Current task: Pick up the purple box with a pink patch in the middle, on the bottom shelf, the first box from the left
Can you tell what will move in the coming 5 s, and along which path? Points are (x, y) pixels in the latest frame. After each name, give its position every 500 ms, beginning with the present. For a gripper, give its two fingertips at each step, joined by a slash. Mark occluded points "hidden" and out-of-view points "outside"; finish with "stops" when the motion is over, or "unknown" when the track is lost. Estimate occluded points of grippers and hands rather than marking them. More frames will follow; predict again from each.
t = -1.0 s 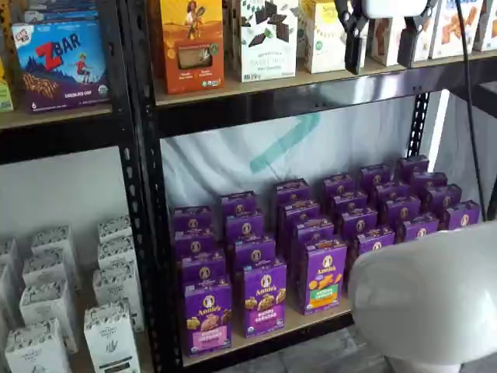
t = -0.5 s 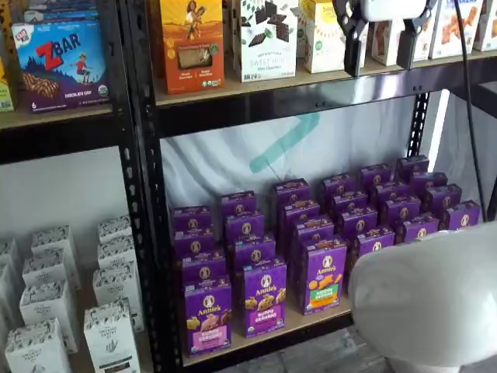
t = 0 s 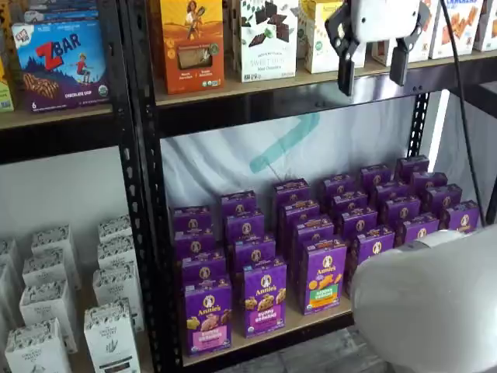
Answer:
white gripper with black fingers: (347, 95)/(398, 84) (333, 120)/(382, 112) (319, 152)/(367, 146) (306, 185)/(351, 180) (295, 216)/(336, 211) (287, 247)/(328, 238) (281, 274)/(321, 264) (278, 295)/(317, 283) (275, 308)/(313, 297) (265, 309)/(303, 300) (254, 309)/(291, 300)

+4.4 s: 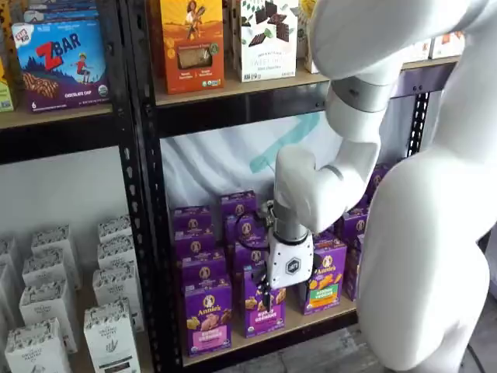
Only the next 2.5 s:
white gripper with black fingers: (267, 309)/(305, 300) (256, 309)/(293, 300) (246, 309)/(281, 300) (238, 304)/(272, 295) (234, 299)/(268, 288) (224, 291)/(257, 282)

